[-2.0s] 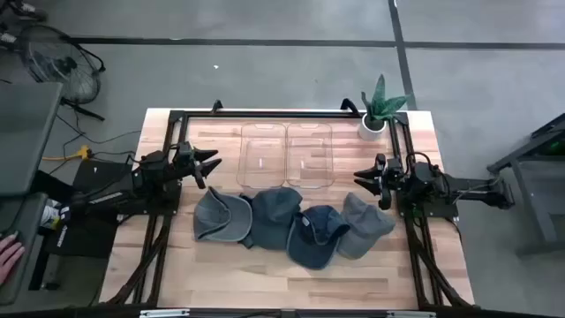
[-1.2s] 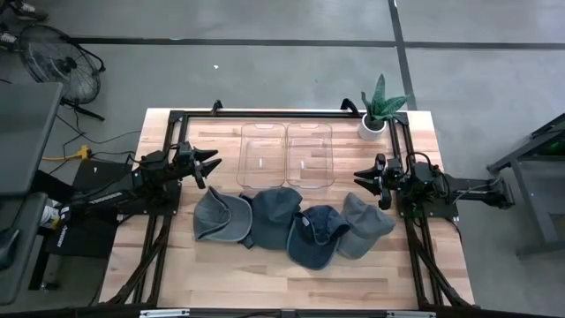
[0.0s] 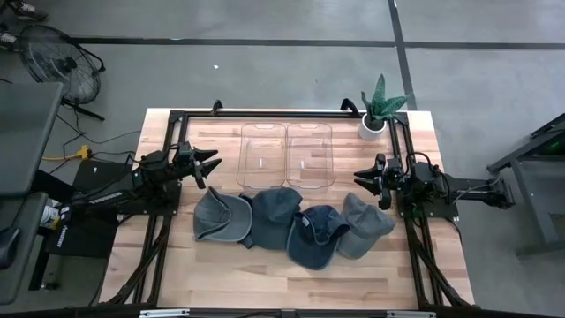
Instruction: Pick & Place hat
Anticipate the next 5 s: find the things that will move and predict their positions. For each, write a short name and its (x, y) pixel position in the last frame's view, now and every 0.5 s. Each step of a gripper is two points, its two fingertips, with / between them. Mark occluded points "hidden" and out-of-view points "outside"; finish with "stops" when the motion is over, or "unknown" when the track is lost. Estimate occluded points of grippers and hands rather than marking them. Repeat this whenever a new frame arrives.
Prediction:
robot's left gripper: (218, 153)/(221, 160) (218, 153)/(221, 160) (218, 153)/(221, 160) (218, 153)/(221, 160) (216, 147)/(219, 154) (215, 150)/(217, 156) (218, 182)/(216, 187) (202, 182)/(202, 187) (202, 173)/(203, 178) (213, 210)/(217, 218) (193, 231)/(199, 241)

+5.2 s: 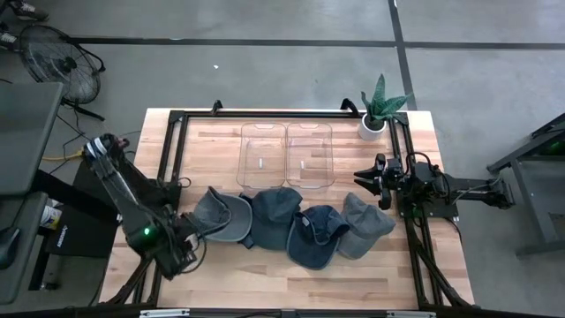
gray cap with folded crown: (222, 216) (222, 216) (222, 216) (222, 216) (222, 216) (221, 218) (222, 223) (229, 219) (243, 211) (259, 203) (270, 199)
robot's left gripper: (183, 231)/(188, 242) (180, 233)/(185, 244) (189, 227)/(196, 245) (198, 226)/(205, 244) (205, 227)/(210, 242) (203, 239)/(203, 239) (197, 238)/(197, 238) (199, 227)/(199, 227) (213, 220)/(213, 220) (229, 214)/(229, 214) (248, 199)/(248, 199)
robot's right gripper: (355, 180)/(354, 175) (355, 180)/(354, 175) (355, 180)/(354, 175) (355, 180)/(354, 175) (355, 180)/(354, 175) (355, 180)/(354, 175) (355, 180)/(354, 175) (355, 180)/(354, 175) (355, 179)/(354, 175) (359, 175)/(358, 170) (343, 180)/(342, 174)

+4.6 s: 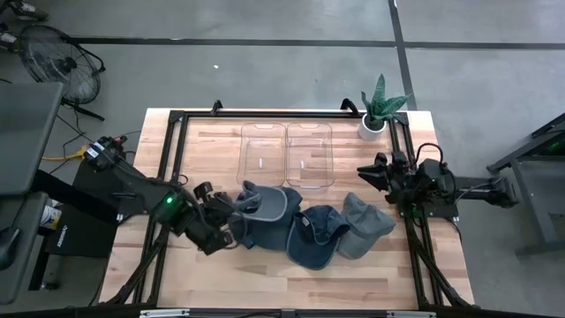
gray cap with folded crown: (261, 201) (272, 198) (279, 193) (278, 179) (282, 173) (285, 169) (285, 169) (287, 170) (288, 170) (290, 170) (290, 163)
robot's left gripper: (232, 212)/(232, 212) (251, 198)/(251, 198) (258, 185)/(258, 185) (256, 176)/(256, 176) (262, 170)/(262, 170) (264, 168)/(264, 168) (264, 168)/(264, 168) (268, 170)/(268, 171) (271, 172)/(271, 173) (272, 174)/(271, 177) (265, 169)/(260, 175)
robot's right gripper: (359, 174)/(358, 170) (339, 181)/(338, 174) (319, 176)/(319, 172) (317, 172)/(316, 168) (306, 169)/(308, 165) (297, 168)/(299, 166) (298, 168)/(298, 167) (298, 169)/(298, 169) (299, 169)/(299, 169) (299, 168)/(299, 168) (303, 161)/(303, 160)

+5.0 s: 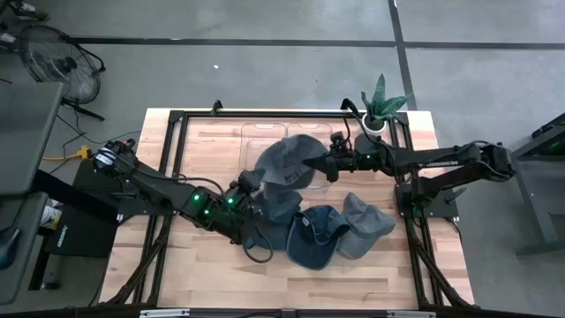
gray cap with folded crown: (290, 163) (310, 148) (319, 133) (314, 127) (309, 129) (308, 133) (308, 136) (308, 139) (307, 143) (307, 149) (307, 158)
robot's left gripper: (265, 169)/(260, 175) (245, 155)/(246, 164) (228, 150)/(237, 160) (217, 134)/(229, 141) (215, 140)/(228, 144) (220, 141)/(232, 146) stops
robot's right gripper: (303, 161)/(303, 160) (322, 147)/(322, 147) (332, 132)/(332, 132) (322, 127)/(323, 127) (320, 129)/(321, 129) (319, 133)/(320, 133) (319, 138)/(320, 137) (318, 141)/(323, 139) (319, 137)/(326, 135) (328, 137)/(333, 135) (346, 151)/(350, 148)

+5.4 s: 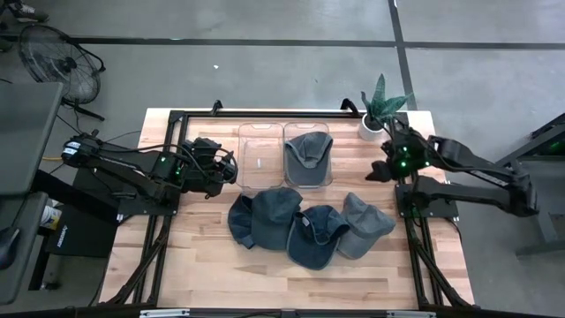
light gray baseball cap: (364, 225) (364, 225) (364, 225) (364, 225) (364, 225) (364, 226) (363, 227) (363, 227) (368, 223) (364, 201) (359, 180)
robot's left gripper: (222, 145)/(233, 151) (223, 146)/(234, 153) (226, 151)/(236, 160) (219, 149)/(229, 158) (219, 151)/(228, 160) (220, 153)/(229, 163) (220, 153)/(229, 163) (222, 153)/(231, 163) (225, 154)/(234, 163) (237, 155)/(246, 165) (254, 156)/(262, 165)
robot's right gripper: (365, 180)/(371, 179) (382, 203)/(389, 201) (381, 213)/(389, 210) (378, 217)/(388, 214) (378, 221)/(388, 218) (373, 227)/(385, 224) (373, 230)/(380, 229) (372, 230)/(373, 230) (378, 213)/(378, 213) (379, 185)/(379, 185) (370, 168)/(370, 168)

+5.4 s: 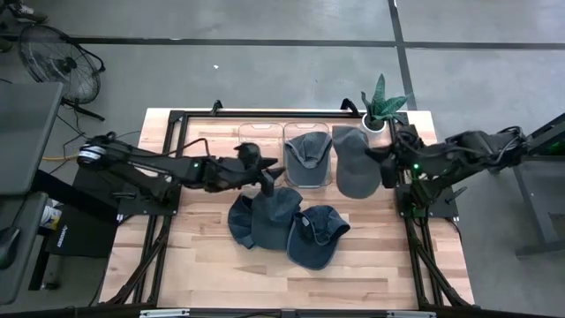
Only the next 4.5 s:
light gray baseball cap: (356, 163) (350, 158) (346, 155) (342, 157) (339, 150) (338, 139) (330, 139) (327, 140) (329, 142) (330, 144)
robot's left gripper: (279, 160)/(286, 168) (309, 160)/(311, 165) (320, 157)/(320, 160) (324, 157)/(323, 159) (325, 160)/(323, 163) (325, 158)/(324, 161) (325, 157)/(324, 158) (325, 158)/(325, 158) (326, 164)/(326, 165) (312, 142)/(312, 142)
robot's right gripper: (365, 152)/(365, 152) (363, 144)/(363, 144) (362, 146)/(362, 146) (355, 144)/(355, 144) (352, 130)/(352, 130) (352, 119)/(352, 119) (350, 118)/(350, 118) (352, 118)/(353, 117) (370, 124)/(372, 115) (374, 133)/(378, 128)

